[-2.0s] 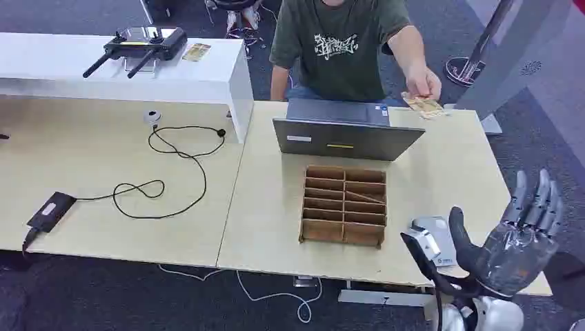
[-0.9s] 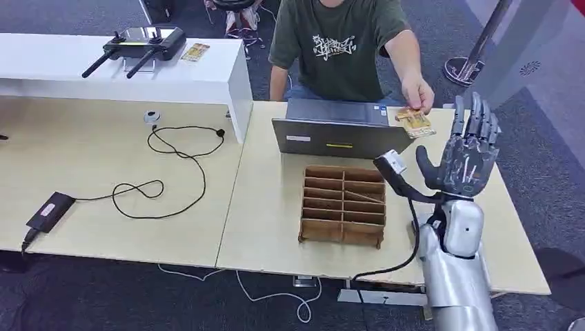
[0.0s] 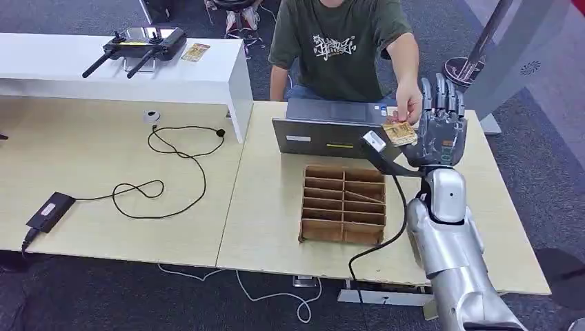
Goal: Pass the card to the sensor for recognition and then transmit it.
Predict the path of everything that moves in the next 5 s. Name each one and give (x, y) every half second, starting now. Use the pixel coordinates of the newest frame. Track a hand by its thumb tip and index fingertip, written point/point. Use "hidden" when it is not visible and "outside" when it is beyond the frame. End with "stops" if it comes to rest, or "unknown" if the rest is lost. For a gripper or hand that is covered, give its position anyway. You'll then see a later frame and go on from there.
gold card: (399, 133) (400, 131) (400, 130) (404, 130) (414, 132) (422, 131) (431, 122) (438, 130) (452, 131) (456, 141) (464, 158)
robot hand: (403, 140)/(425, 80) (403, 139)/(424, 78) (402, 138)/(424, 77) (408, 139)/(433, 79) (420, 144)/(451, 86) (428, 143)/(452, 100) (442, 131)/(445, 123) (448, 136)/(453, 130) (460, 143)/(467, 136) (465, 152)/(473, 147) (474, 169)/(482, 164)
human hand: (402, 120)/(409, 123) (402, 118)/(410, 121) (402, 117)/(410, 120) (405, 117)/(413, 121) (414, 119)/(421, 123) (422, 120)/(426, 125) (429, 117)/(423, 125) (436, 122)/(433, 133) (415, 112)/(418, 118) (407, 115)/(410, 122) (404, 116)/(407, 123)

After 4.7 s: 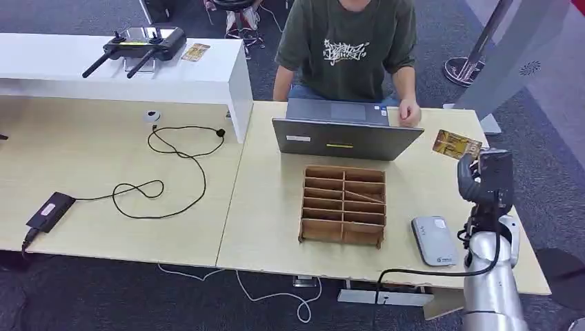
gold card: (457, 145) (468, 167) (479, 188) (490, 209) (481, 220) (473, 227) (466, 230) (463, 235) (466, 239) (467, 237) (471, 228)
robot hand: (467, 156)/(475, 151) (478, 177)/(486, 172) (489, 198)/(497, 194) (500, 219)/(507, 215) (491, 230)/(499, 225) (483, 237)/(491, 231) (476, 238)/(485, 232) (474, 243)/(482, 236) (476, 246)/(484, 239) (477, 244)/(484, 237) (481, 236)/(488, 229)

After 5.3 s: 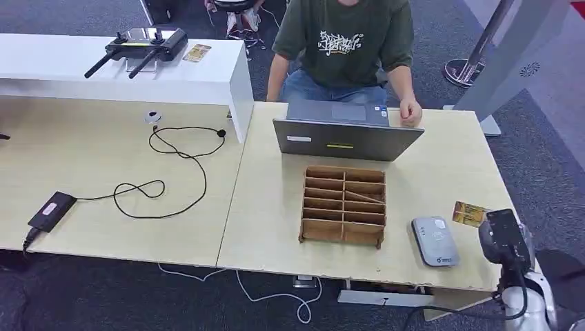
gold card: (473, 216) (482, 208) (508, 206) (528, 196) (521, 170) (512, 162) (474, 143) (433, 117) (414, 77) (392, 71) (390, 76)
robot hand: (484, 224)/(492, 219) (492, 219)/(499, 213) (515, 218)/(522, 211) (534, 207)/(542, 202) (531, 182)/(536, 175) (518, 170)/(522, 162) (480, 146)/(482, 138) (441, 116)/(442, 108) (423, 75)/(421, 66) (399, 71)/(399, 60) (398, 74)/(397, 65)
human hand: (405, 116)/(407, 123) (404, 116)/(407, 123) (404, 116)/(407, 123) (406, 115)/(408, 122) (410, 112)/(410, 118) (415, 103)/(412, 109) (409, 95)/(405, 101) (403, 78)/(399, 86) (399, 57)/(410, 70) (390, 66)/(399, 70) (390, 70)/(399, 72)

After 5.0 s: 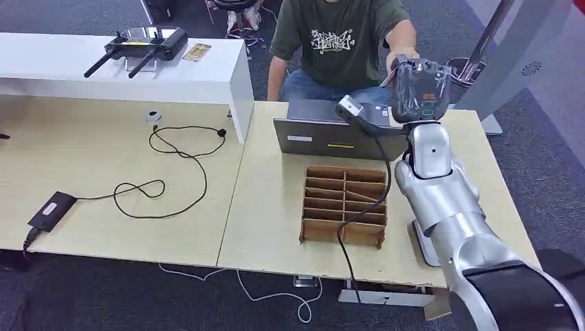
gold card: (390, 76) (302, 64) (229, 54) (221, 56) stops
robot hand: (398, 74)/(397, 65) (395, 83)/(405, 44) (397, 95)/(419, 33) (418, 124)/(453, 69) (433, 170)/(477, 125) (438, 207)/(482, 165) (427, 220)/(467, 176) (416, 233)/(453, 187) (405, 237)/(436, 187) (392, 245)/(413, 193) (383, 245)/(402, 195)
human hand: (390, 70)/(399, 72) (308, 59)/(312, 57) (242, 49)/(243, 46) outside outside outside outside outside outside outside outside

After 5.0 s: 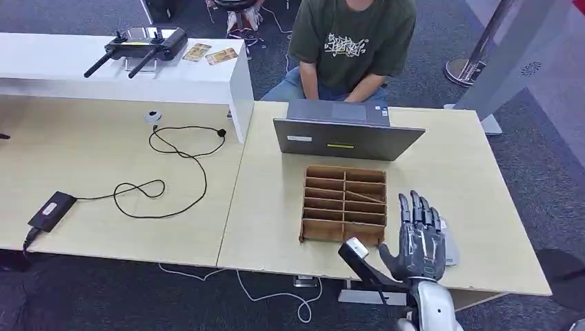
robot hand: (383, 245)/(402, 195) (375, 247)/(394, 198) (364, 245)/(384, 197) (361, 240)/(379, 194) (369, 235)/(385, 187) (368, 238)/(384, 191) (367, 243)/(382, 196) (368, 242)/(383, 194) (369, 241)/(384, 193) (367, 240)/(381, 193) (364, 240)/(377, 192)

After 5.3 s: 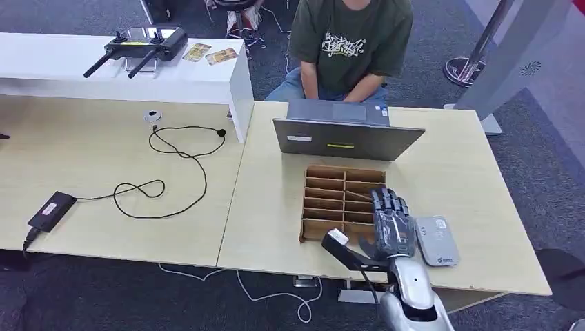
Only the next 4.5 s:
gold card: hidden hidden hidden hidden hidden (367, 222) (370, 219) (384, 209) (420, 200) (467, 205)
robot hand: (362, 240)/(374, 192) (362, 240)/(372, 192) (364, 245)/(377, 198) (366, 238)/(375, 206) (368, 231)/(372, 214) (369, 226)/(371, 217) (370, 223)/(373, 214) (385, 213)/(389, 205) (422, 206)/(429, 200) (469, 212)/(478, 208)

